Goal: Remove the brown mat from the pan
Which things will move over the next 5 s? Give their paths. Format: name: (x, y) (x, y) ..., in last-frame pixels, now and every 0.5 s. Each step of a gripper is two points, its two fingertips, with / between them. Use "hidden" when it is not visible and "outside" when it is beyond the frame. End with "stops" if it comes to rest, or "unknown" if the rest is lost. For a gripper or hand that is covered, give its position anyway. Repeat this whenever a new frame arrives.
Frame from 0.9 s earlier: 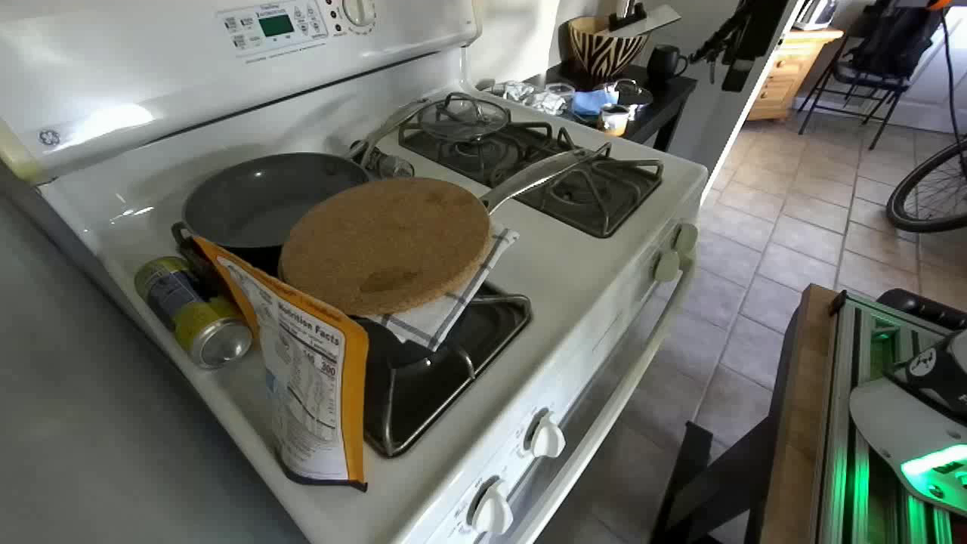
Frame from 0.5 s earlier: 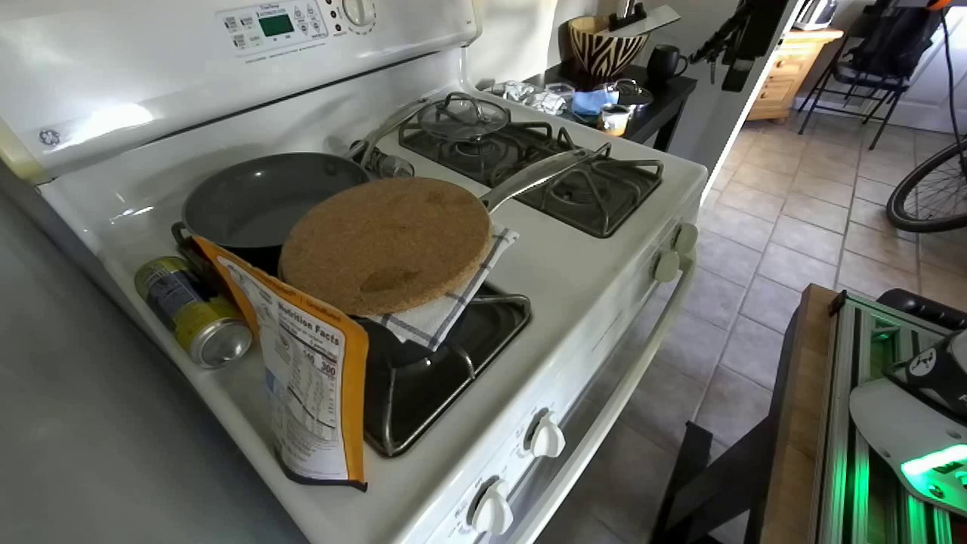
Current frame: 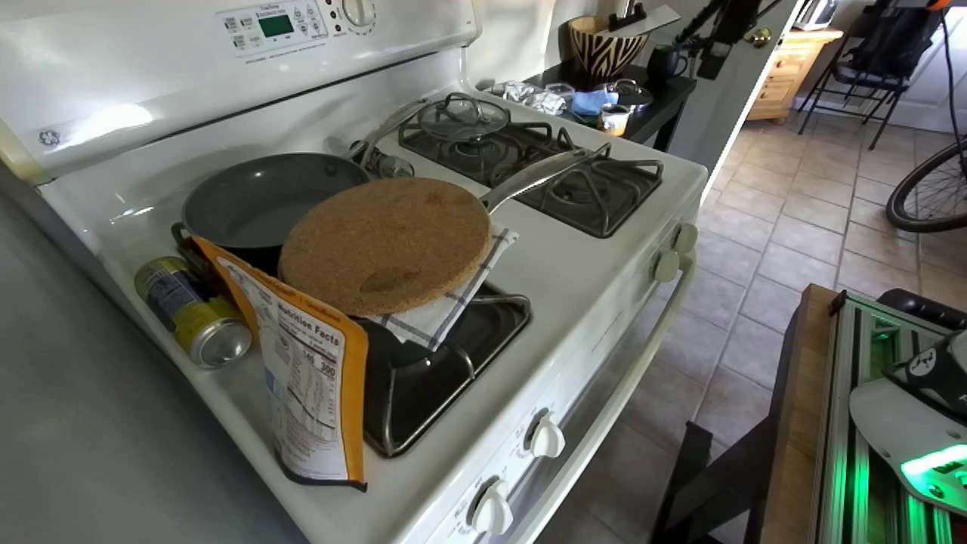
round brown cork mat: (385, 245) (385, 245) (385, 245) (385, 245) (385, 245) (385, 245) (385, 245) (385, 245) (382, 243) (375, 237) (367, 231)
gripper: (707, 61)/(706, 78) (613, 15)/outside (525, 46)/(523, 1) (502, 76)/(492, 30) (455, 165)/(428, 134) (438, 190)/(416, 169) (428, 202)/(406, 183) (438, 211)/(422, 191) (431, 201)/(426, 171) (440, 201)/(439, 191) (426, 182)/(425, 177)

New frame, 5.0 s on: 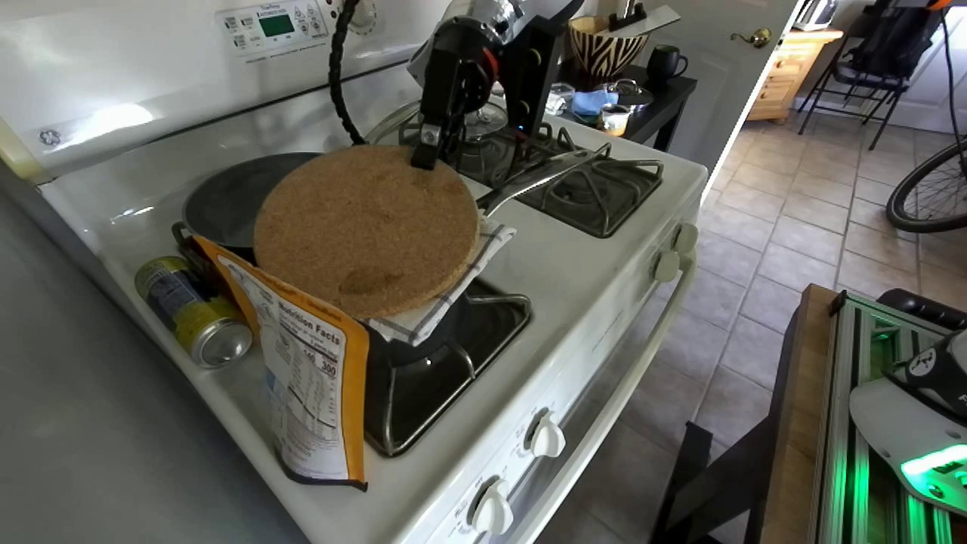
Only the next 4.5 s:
round brown cork mat: (367, 231) (449, 150) (548, 103) (590, 71) (598, 78) (601, 125) (599, 149) (598, 163) stops
gripper: (426, 182)/(425, 177) (484, 102)/(484, 97) (605, 64)/(605, 58) (659, 52)/(659, 46) (646, 40)/(646, 34) (651, 106)/(649, 102) (639, 125)/(637, 122) (651, 138)/(639, 129) (662, 120)/(627, 99) (700, 52)/(667, 27)

